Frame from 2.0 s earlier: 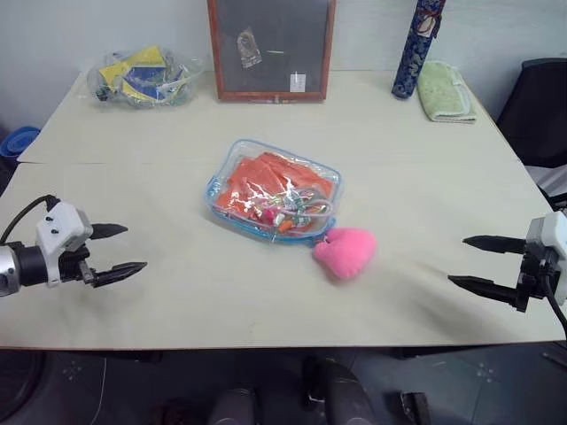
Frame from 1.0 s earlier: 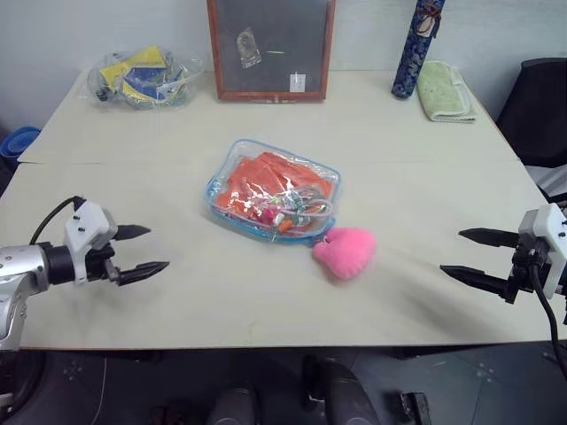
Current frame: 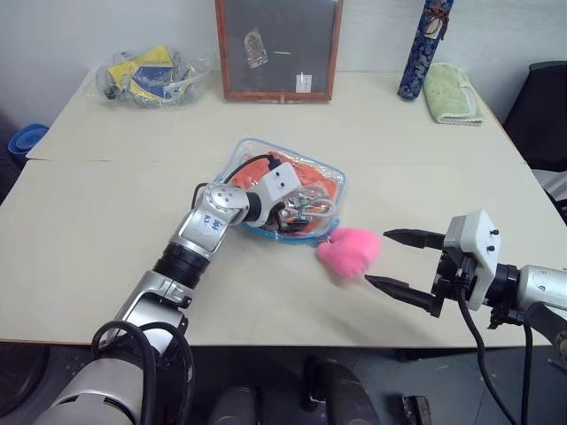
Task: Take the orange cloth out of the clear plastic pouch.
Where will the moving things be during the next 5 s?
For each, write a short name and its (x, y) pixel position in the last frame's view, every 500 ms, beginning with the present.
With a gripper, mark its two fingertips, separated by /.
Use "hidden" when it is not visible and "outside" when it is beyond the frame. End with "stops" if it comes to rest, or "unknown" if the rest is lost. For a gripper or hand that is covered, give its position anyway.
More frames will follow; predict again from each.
small packet of colorful items: (296, 211) (246, 189) (166, 159) hidden hidden hidden (89, 230) (89, 230) (89, 230) hidden hidden
clear plastic pouch with blue trim: (276, 192) (276, 192) (276, 192) (276, 192) (276, 192) (278, 191) (283, 197) (283, 208) (281, 208) stops
orange cloth: (276, 191) (276, 191) (276, 191) (276, 191) (276, 191) (278, 191) (283, 196) (283, 206) (280, 207) stops
pink plush heart: (346, 252) (346, 252) (346, 252) (346, 252) (346, 252) (346, 252) (356, 256) (369, 260) (366, 259) (364, 259) (357, 261)
left gripper: (303, 210)/(311, 223) (252, 194)/(256, 198) (178, 170)/(181, 180) (196, 173)/(198, 196) (214, 177)/(214, 212) (232, 188)/(231, 213) (241, 216)/(241, 222) (245, 238)/(248, 243) (248, 236)/(250, 248) (254, 228)/(253, 253) (260, 229)/(260, 253)
right gripper: (383, 234)/(364, 276) (371, 226)/(355, 273) (353, 222)/(341, 272) (348, 224)/(337, 274) (344, 227)/(334, 276) (344, 231)/(332, 280) (346, 234)/(332, 282) (368, 239)/(346, 277) (395, 247)/(368, 264) (383, 256)/(365, 257) (377, 256)/(368, 263)

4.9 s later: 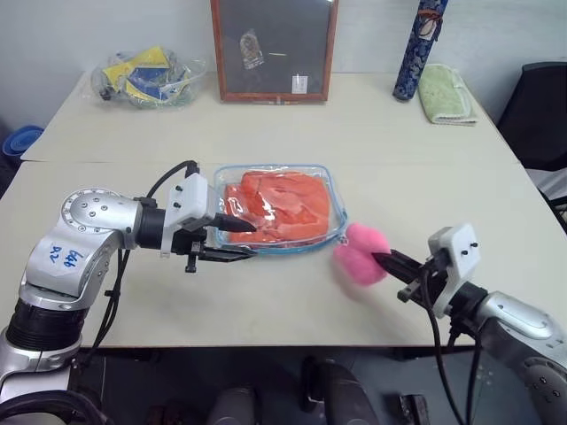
clear plastic pouch with blue trim: (278, 209) (279, 213) (277, 214) (276, 214) (274, 214) (274, 214) (280, 214) (296, 222) (307, 239) (310, 244) (310, 244)
orange cloth: (278, 208) (278, 213) (278, 213) (278, 213) (277, 213) (276, 213) (282, 212) (296, 221) (305, 239) (308, 245) (308, 245)
pink plush heart: (362, 254) (337, 290) (331, 298) (332, 300) (331, 300) (329, 296) (314, 278) (257, 267) (204, 271) (202, 274) (205, 276)
left gripper: (258, 229)/(258, 253) (270, 226)/(269, 250) (297, 234)/(296, 259) (329, 270)/(319, 291) (330, 286)/(322, 299) (320, 284)/(318, 293) (305, 270)/(304, 278) (247, 261)/(247, 267) (195, 263)/(195, 267) (182, 251)/(192, 277) (226, 220)/(224, 260)
right gripper: (382, 249)/(372, 254) (355, 285)/(353, 297) (339, 288)/(333, 313) (341, 287)/(336, 326) (341, 253)/(338, 293) (326, 240)/(326, 260) (327, 246)/(328, 252) (349, 256)/(350, 260) (366, 272)/(369, 276) (386, 255)/(384, 294) (374, 251)/(362, 301)

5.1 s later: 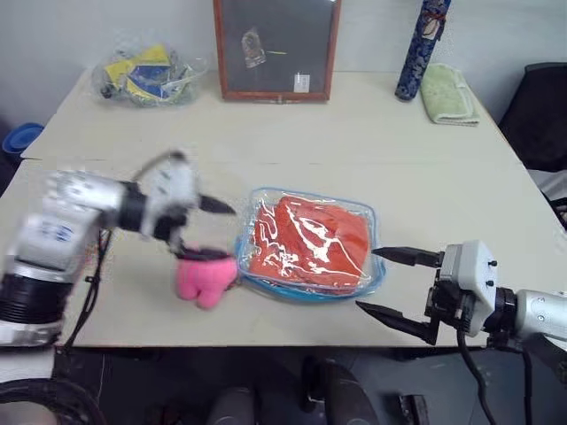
clear plastic pouch with blue trim: (310, 244) (310, 244) (310, 244) (313, 243) (330, 223) (333, 221) (336, 222) (345, 222) (349, 222) (337, 223) (332, 227)
orange cloth: (308, 245) (308, 245) (308, 245) (313, 243) (325, 221) (328, 220) (329, 223) (337, 239) (350, 283) (421, 262) (467, 249)
pink plush heart: (206, 276) (206, 277) (206, 277) (213, 281) (251, 281) (258, 277) (260, 278) (264, 276) (263, 264) (270, 279) (276, 290)
left gripper: (237, 213)/(232, 255) (250, 228)/(242, 270) (263, 243)/(252, 285) (259, 266)/(256, 271) (285, 239)/(289, 245) (295, 241)/(297, 246) (297, 243)/(301, 248) (301, 239)/(304, 244) (291, 224)/(293, 228) (286, 240)/(289, 245) (285, 251)/(289, 257)
right gripper: (370, 251)/(355, 302) (369, 258)/(352, 307) (367, 264)/(348, 312) (368, 267)/(351, 314) (364, 260)/(348, 299) (337, 242)/(328, 255) (333, 249)/(323, 256) (346, 267)/(340, 273) (379, 305)/(379, 310) (452, 279)/(449, 285) (493, 267)/(486, 278)

